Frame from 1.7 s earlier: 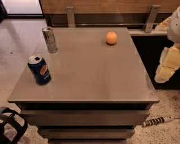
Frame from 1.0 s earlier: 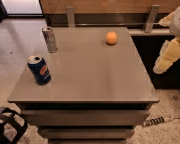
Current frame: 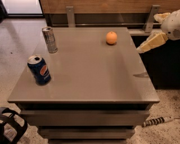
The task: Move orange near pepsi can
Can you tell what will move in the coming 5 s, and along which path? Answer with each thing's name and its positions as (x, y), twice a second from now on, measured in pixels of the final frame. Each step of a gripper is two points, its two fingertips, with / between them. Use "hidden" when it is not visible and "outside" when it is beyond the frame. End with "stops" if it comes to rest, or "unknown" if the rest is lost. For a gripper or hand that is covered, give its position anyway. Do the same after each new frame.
white gripper with yellow fingers: (138, 51)/(155, 17) (132, 48)/(149, 20) (125, 48)/(143, 24) (119, 50)/(136, 29) (112, 53)/(128, 33) (109, 50)/(125, 32) (109, 47)/(126, 31) (109, 45)/(125, 29) (107, 43)/(124, 28) (104, 42)/(119, 29) (104, 41)/(114, 31)

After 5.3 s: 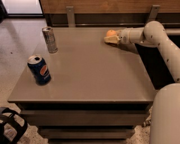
orange: (111, 36) (111, 36) (111, 36) (111, 37) (114, 39) (115, 42) (115, 45) (107, 52) (98, 59) (88, 65) (80, 71)
white gripper with yellow fingers: (105, 40)/(112, 32) (105, 39)/(111, 32) (105, 39)/(111, 32) (105, 41)/(112, 34) (109, 43)/(116, 35) (108, 46)/(116, 37) (108, 50)/(116, 40) (100, 58)/(108, 46) (91, 65)/(99, 53) (82, 72)/(90, 59) (73, 78)/(80, 64)

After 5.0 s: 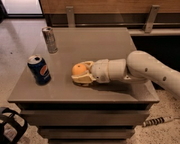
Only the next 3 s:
orange: (80, 71) (74, 73) (68, 74) (67, 75) (67, 75) (66, 75) (64, 78)
white gripper with yellow fingers: (73, 78)/(80, 64) (67, 80)/(74, 66) (61, 81)/(68, 67) (60, 82)/(67, 68) (60, 82)/(67, 68) (60, 84)/(66, 68) (59, 91)/(64, 69)

